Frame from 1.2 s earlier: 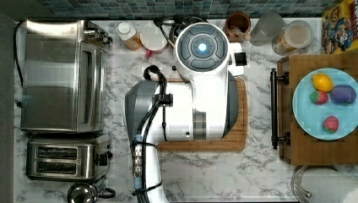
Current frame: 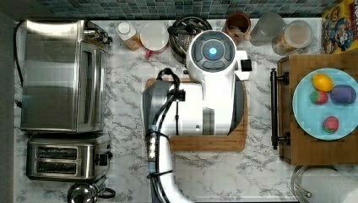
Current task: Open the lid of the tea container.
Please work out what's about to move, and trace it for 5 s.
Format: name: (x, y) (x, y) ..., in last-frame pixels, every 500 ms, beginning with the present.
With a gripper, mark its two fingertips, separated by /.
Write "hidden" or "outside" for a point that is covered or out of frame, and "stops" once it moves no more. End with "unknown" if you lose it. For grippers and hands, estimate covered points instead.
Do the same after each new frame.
gripper: (208, 85)/(204, 81) (224, 102)/(215, 93) (232, 121)/(215, 103) (230, 119)/(213, 100) (234, 122)/(218, 103) (235, 122)/(219, 103) (227, 124)/(212, 107) (226, 125)/(212, 108) (224, 120)/(215, 109) (223, 119)/(215, 110) (218, 116)/(210, 108)

